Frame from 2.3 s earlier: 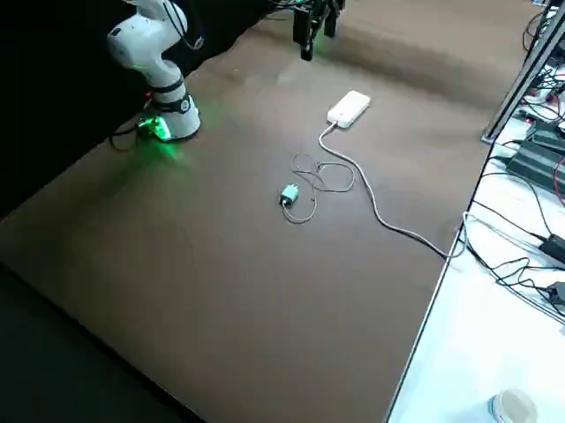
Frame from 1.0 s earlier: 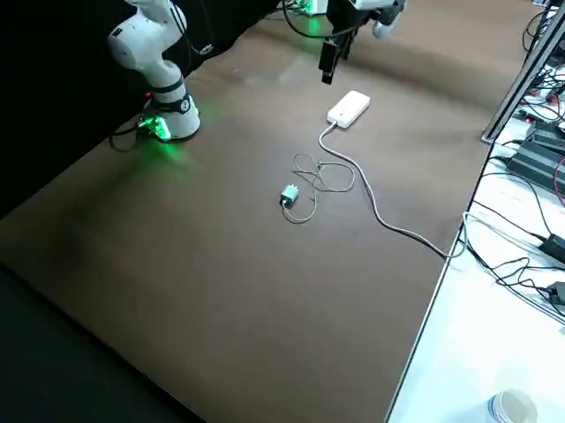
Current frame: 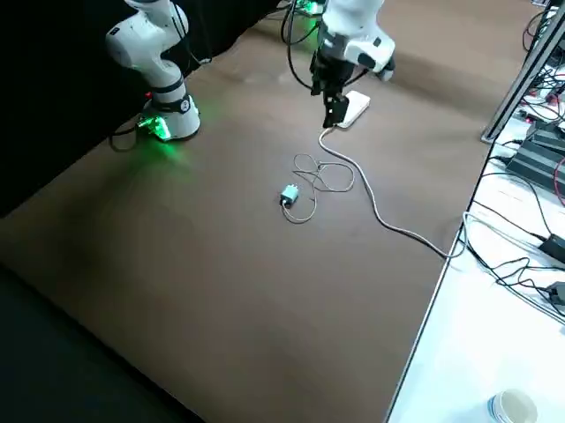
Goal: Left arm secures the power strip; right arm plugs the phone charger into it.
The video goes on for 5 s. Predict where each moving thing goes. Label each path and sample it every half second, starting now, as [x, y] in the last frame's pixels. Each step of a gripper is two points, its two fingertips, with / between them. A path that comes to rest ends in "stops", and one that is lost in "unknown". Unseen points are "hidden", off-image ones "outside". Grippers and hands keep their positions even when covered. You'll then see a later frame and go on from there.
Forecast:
robot's left gripper: outside outside [423, 7]/[426, 9] [406, 43]/[407, 44] [391, 70]/[391, 70] [374, 84]/[374, 84] [360, 95]/[360, 95] stops
robot's right gripper: [326, 128]/[314, 99] [325, 145]/[305, 117] [318, 161]/[291, 139] [306, 186]/[279, 169] [297, 189]/[271, 176] [299, 193]/[274, 182] [301, 195]/[278, 184] [300, 198]/[278, 188] stops

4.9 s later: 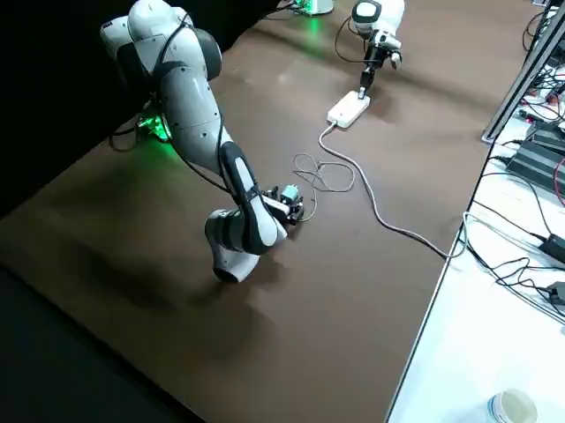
teal phone charger with white cable: [290, 194] [290, 194] [290, 193] [290, 193] [301, 188] [313, 183] hidden hidden hidden hidden hidden
robot's right gripper: [301, 198]/[279, 189] [302, 199]/[280, 189] [299, 196]/[285, 190] [298, 195]/[286, 190] [301, 199]/[289, 193] [321, 186]/[309, 177] [341, 165]/[330, 153] [362, 127]/[355, 111] [369, 103]/[369, 86] [370, 87]/[374, 72] [368, 76]/[374, 63]

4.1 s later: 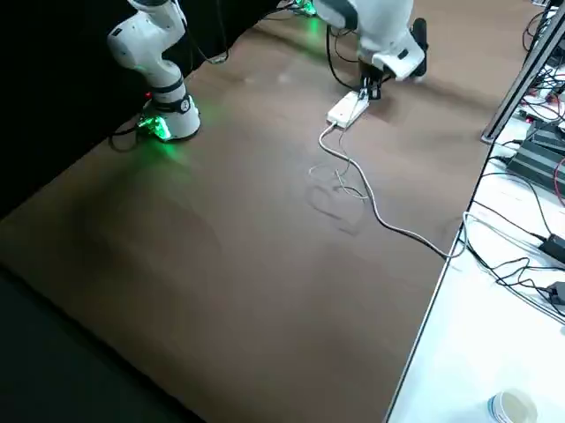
teal phone charger with white cable: hidden hidden hidden hidden hidden [352, 81] [351, 85] [348, 91] [347, 94] stops
robot's right gripper: [370, 97]/[371, 81] [369, 83]/[374, 70] [368, 74]/[374, 62] [364, 75]/[371, 64] [352, 81]/[359, 73] [345, 87]/[352, 80] [342, 93]/[350, 87] [341, 98]/[349, 92] [342, 100]/[350, 94] stops

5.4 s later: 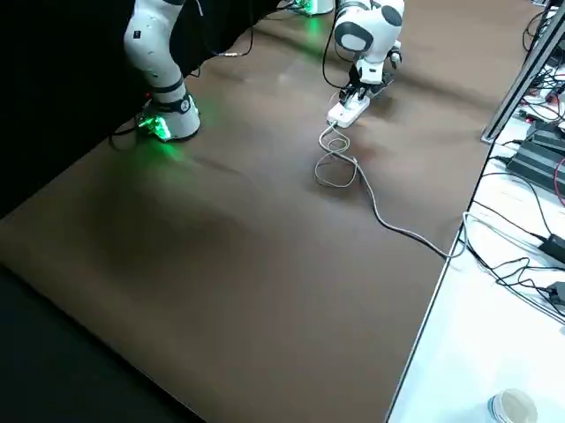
robot's right gripper: [343, 104]/[350, 98] [342, 104]/[349, 98] [342, 104]/[349, 98] [342, 104]/[349, 98] [342, 106]/[349, 100] [342, 106]/[349, 100] [342, 106]/[348, 100] [341, 107]/[348, 101] [341, 107]/[348, 101] [336, 108]/[349, 97] [346, 98]/[362, 88]

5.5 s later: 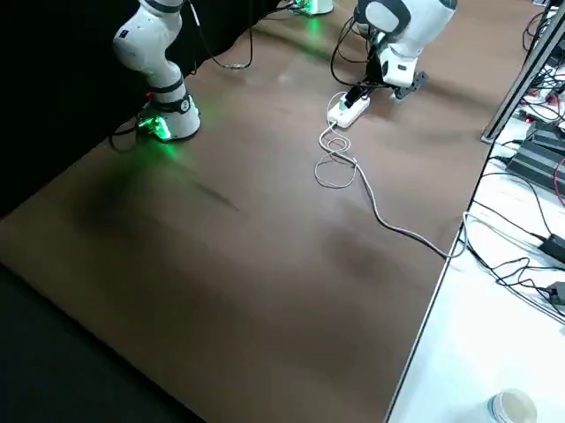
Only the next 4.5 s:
robot's left gripper: [365, 97]/[365, 97] [369, 93]/[369, 93] [388, 76]/[388, 76] [422, 41]/[427, 43] outside outside outside outside outside outside
robot's right gripper: [347, 105]/[366, 91] [340, 96]/[363, 77] [321, 31]/[349, 10] [327, 44]/[354, 23] [327, 43]/[352, 22] [324, 52]/[348, 32] [315, 57]/[339, 39] [317, 62]/[336, 44] [322, 65]/[340, 46] [320, 66]/[340, 47]

